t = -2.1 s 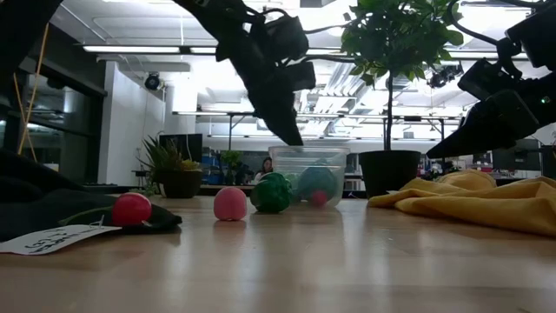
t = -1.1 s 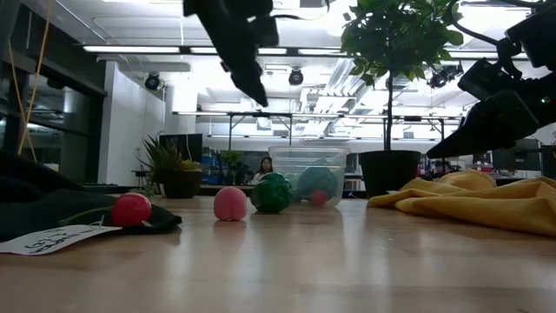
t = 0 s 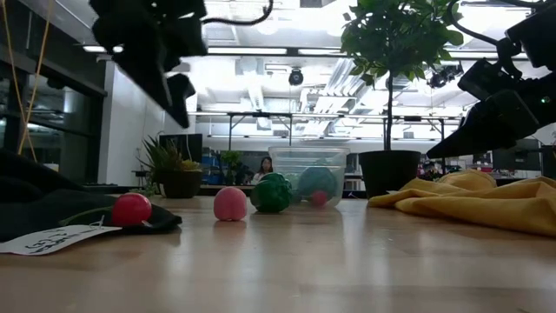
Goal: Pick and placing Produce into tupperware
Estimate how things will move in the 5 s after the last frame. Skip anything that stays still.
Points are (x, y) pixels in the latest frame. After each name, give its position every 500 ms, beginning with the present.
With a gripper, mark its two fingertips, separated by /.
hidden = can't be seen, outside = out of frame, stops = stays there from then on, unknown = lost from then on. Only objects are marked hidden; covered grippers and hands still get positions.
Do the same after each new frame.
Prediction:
robot's left gripper: (187, 127)/(170, 109) (176, 142)/(147, 118) (184, 151)/(157, 126) (186, 156)/(157, 141) (198, 169)/(165, 162) (202, 176)/(160, 173) (216, 164)/(186, 161) (229, 182)/(197, 182) (241, 192)/(209, 194) (246, 193)/(213, 195) (250, 202)/(215, 204)

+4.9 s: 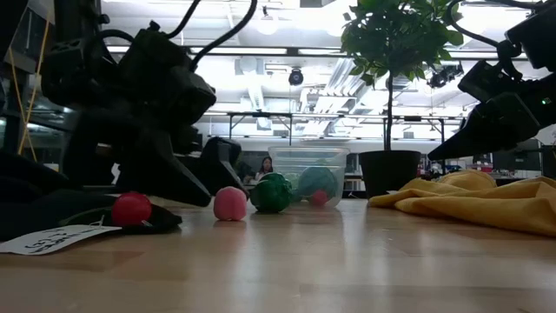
pink toy peach: (230, 203) (230, 203) (229, 203) (228, 203) (228, 203) (228, 203) (228, 203) (229, 203) (229, 203) (225, 195) (217, 180)
robot's left gripper: (249, 203)/(214, 206) (249, 203)/(215, 206) (245, 210)/(216, 213) (244, 209)/(219, 212) (252, 205)/(228, 206) (250, 216)/(225, 218) (250, 214)/(226, 217) (249, 214)/(228, 217) (247, 214)/(230, 216) (250, 203)/(235, 203) (250, 175)/(237, 174)

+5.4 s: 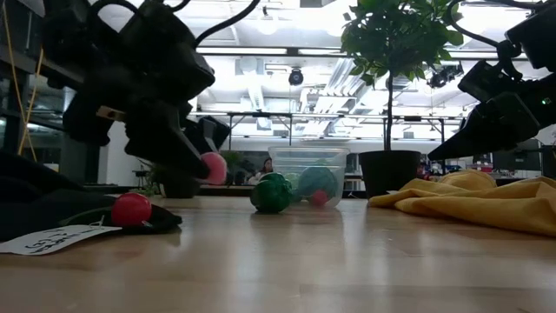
pink toy peach: (211, 169) (195, 150) (183, 139) (228, 100) (257, 94) (278, 104) (293, 117) (297, 132) (299, 153) hidden hidden
robot's left gripper: (228, 179)/(214, 177) (197, 167)/(184, 164) (195, 151)/(184, 147) (239, 107)/(237, 101) (253, 97)/(255, 92) (280, 103)/(282, 98) (297, 131)/(299, 127) (301, 142)/(302, 138) (303, 145)/(305, 140) (303, 147)/(305, 141) (290, 141)/(291, 136)

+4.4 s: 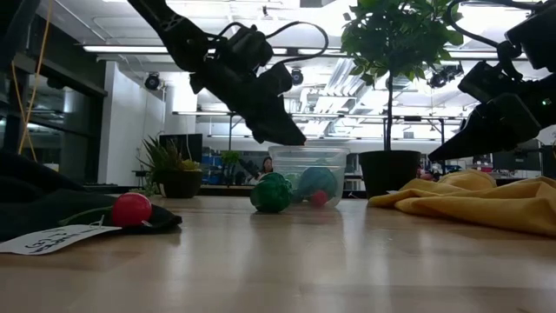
robot's left gripper: (303, 147)/(305, 141) (292, 147)/(293, 142) (279, 115)/(279, 111) (233, 125)/(233, 120) (196, 113)/(199, 109) (146, 106)/(151, 102) (110, 115)/(117, 111) (98, 105)/(107, 98) (6, 71)/(10, 54) outside outside

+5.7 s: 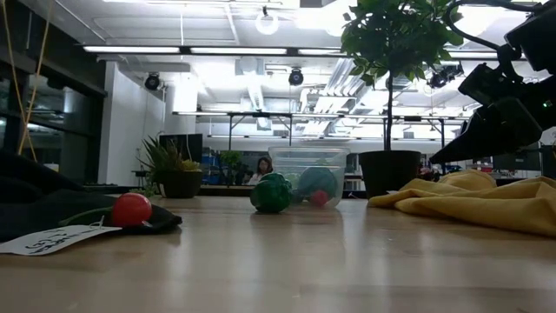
robot's left gripper: outside outside outside outside outside outside outside (29, 170)/(14, 166) (48, 190)/(38, 190) (63, 187)/(45, 198) (78, 184)/(69, 190)

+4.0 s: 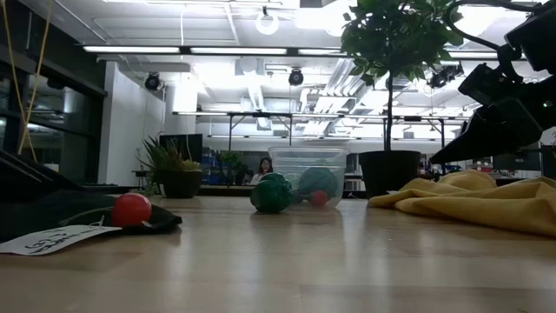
red toy cherry with green stem: (130, 210) (130, 210) (130, 210) (130, 210) (130, 210) (130, 210) (130, 210) (132, 210) (136, 210) (141, 210) (143, 210)
black cloth with white tag: (65, 207) (65, 207) (65, 207) (65, 207) (65, 207) (65, 207) (66, 208) (68, 209) (71, 210) (76, 211) (78, 211)
robot's left gripper: (48, 190)/(38, 190) (63, 187)/(45, 198) (78, 184)/(69, 190) (81, 188)/(72, 194) (89, 186)/(82, 193) (104, 191)/(96, 200) (119, 193)/(116, 202) (128, 206)/(127, 217) (140, 211)/(141, 222) (155, 213)/(156, 225) (154, 214)/(155, 226)

